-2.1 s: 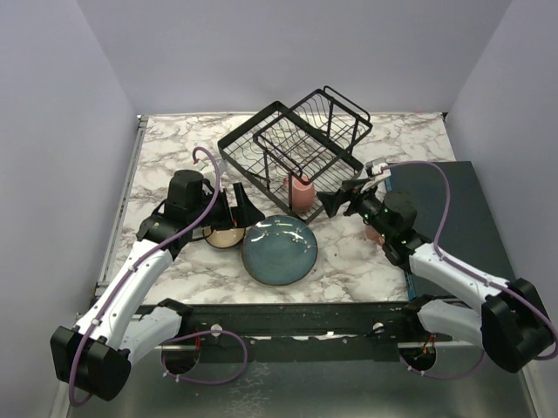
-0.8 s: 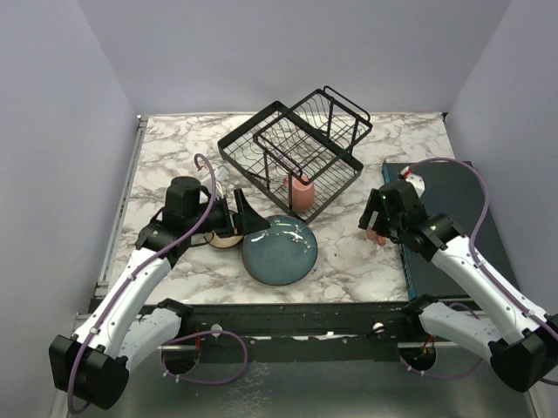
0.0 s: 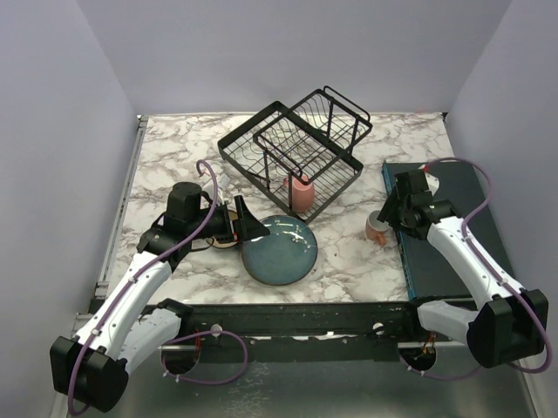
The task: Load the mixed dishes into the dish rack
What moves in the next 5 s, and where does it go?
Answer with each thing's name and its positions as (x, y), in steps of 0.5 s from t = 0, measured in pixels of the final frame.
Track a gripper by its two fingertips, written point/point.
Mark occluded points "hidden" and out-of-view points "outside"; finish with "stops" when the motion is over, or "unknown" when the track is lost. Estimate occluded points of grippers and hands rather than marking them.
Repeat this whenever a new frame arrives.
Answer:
coral speckled mug: (376, 228) (376, 228) (370, 226) (365, 223) (345, 225) (320, 232) (302, 233) (296, 235) (290, 237) stops
robot's left gripper: (250, 233)/(269, 230) (250, 233)/(269, 230) (250, 233)/(269, 230) (258, 241)/(277, 241) (264, 238)/(287, 239) (259, 237)/(283, 236) (259, 234)/(282, 234) (261, 234)/(282, 234) (262, 234)/(280, 234) (269, 234)/(276, 234) (271, 237)/(274, 237)
robot's right gripper: (384, 219)/(402, 228) (387, 226)/(391, 229) (385, 226)/(385, 226) (379, 223)/(379, 223) (357, 223)/(357, 223) (330, 228)/(330, 228) (311, 228)/(311, 228) (301, 232)/(301, 232) (297, 234)/(297, 234) (296, 233)/(296, 233) (291, 232)/(297, 231)

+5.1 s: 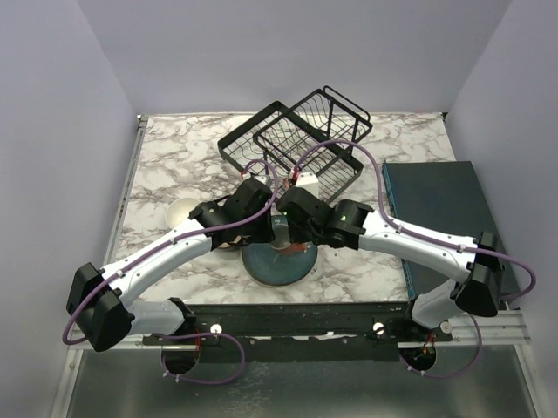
coral speckled mug: (287, 239) (287, 239) (288, 238) (291, 230) (295, 219) (292, 213) (288, 216) (285, 219) (284, 222) (283, 224) (281, 226)
robot's left gripper: (271, 237)/(274, 237) (271, 239)/(273, 239) (273, 236)/(275, 236) (275, 230)/(277, 229) (282, 222)/(283, 220) (283, 212)/(282, 211) (281, 215)/(280, 214) (278, 220)/(278, 219) (278, 222)/(277, 221) (277, 224)/(277, 223) (275, 226)/(275, 225)
robot's right gripper: (290, 231)/(299, 229) (297, 231)/(317, 227) (309, 230)/(330, 225) (307, 234)/(329, 223) (315, 238)/(333, 219) (306, 248)/(321, 218) (306, 255)/(319, 216) (303, 255)/(317, 215) (294, 251)/(308, 209) (289, 253)/(302, 211) (287, 252)/(300, 212)

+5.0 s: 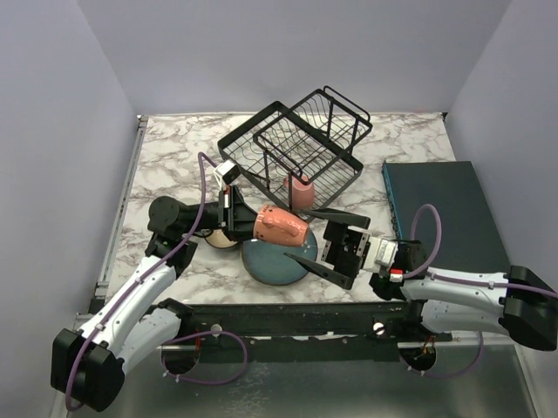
coral speckled mug: (281, 226) (278, 228) (276, 229) (275, 230) (274, 231) (273, 232) (275, 234) (286, 237) (303, 221) (318, 203) (326, 190)
robot's right gripper: (287, 252)/(300, 212) (272, 257)/(280, 220) (274, 256)/(283, 219) (276, 254)/(285, 217) (275, 253)/(283, 218) (275, 252)/(281, 221) (277, 254)/(283, 224) (288, 256)/(296, 226) (316, 243)/(330, 214) (315, 211)/(332, 186) (320, 194)/(339, 177)

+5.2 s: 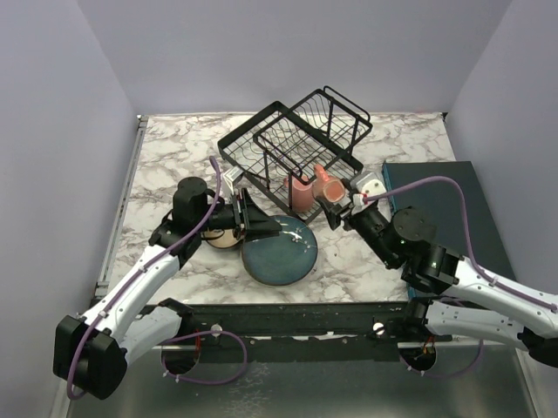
coral speckled mug: (329, 185) (339, 182) (350, 179) (346, 175) (342, 170) (337, 169) (334, 171) (334, 174) (335, 174) (334, 172) (333, 169)
robot's left gripper: (279, 231)/(282, 226) (266, 226)/(273, 224) (251, 226)/(260, 226) (245, 229)/(254, 229) (244, 226)/(253, 226) (243, 225)/(252, 226) stops
robot's right gripper: (320, 194)/(339, 179) (339, 184)/(358, 176) (346, 179)/(364, 175) (344, 171)/(361, 169) (341, 167)/(357, 166) (338, 163)/(353, 163) (334, 167)/(348, 167) (334, 171)/(348, 171) (335, 171)/(350, 171) (333, 169)/(352, 169) (335, 166)/(356, 165)

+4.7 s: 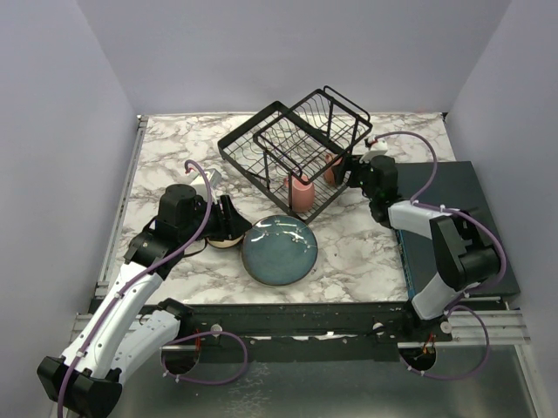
robot's left gripper: (240, 223)/(251, 224) (239, 223)/(252, 224) (238, 223)/(252, 224) (236, 222)/(252, 222) (236, 223)/(252, 222) (243, 210)/(258, 203) (257, 186)/(268, 172) (268, 174)/(274, 162) (273, 165)/(277, 154) (275, 165)/(278, 155) (279, 160)/(281, 155)
robot's right gripper: (333, 167)/(354, 166) (339, 163)/(360, 162) (347, 169)/(370, 169) (353, 178)/(379, 179) (346, 200)/(370, 200) (338, 203)/(356, 202) (340, 205)/(357, 204) (345, 207)/(362, 205) (347, 212)/(364, 210) stops

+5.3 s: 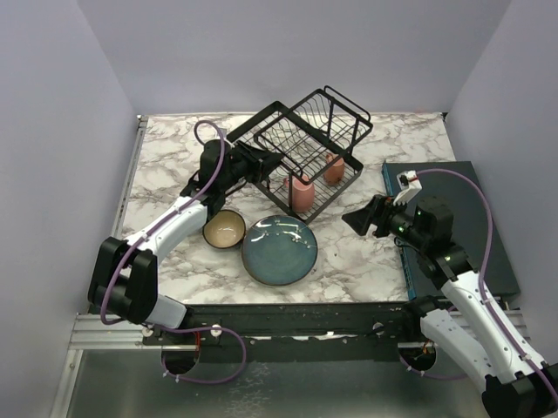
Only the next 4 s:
coral speckled mug: (334, 169) (338, 166) (338, 167) (333, 172) (325, 176) (316, 183) stops
robot's left gripper: (280, 159)/(282, 155) (289, 155)/(290, 151) (283, 158)/(285, 155) (272, 164)/(274, 161) (267, 168)/(269, 165) (268, 163)/(270, 160) (274, 159)/(276, 155) stops
robot's right gripper: (344, 215)/(362, 214) (344, 215)/(362, 214) (343, 216)/(361, 215) (340, 217)/(358, 217) (338, 211)/(356, 213) (329, 218)/(346, 221) (339, 200)/(361, 204) (356, 178)/(378, 180) (367, 167)/(384, 170)

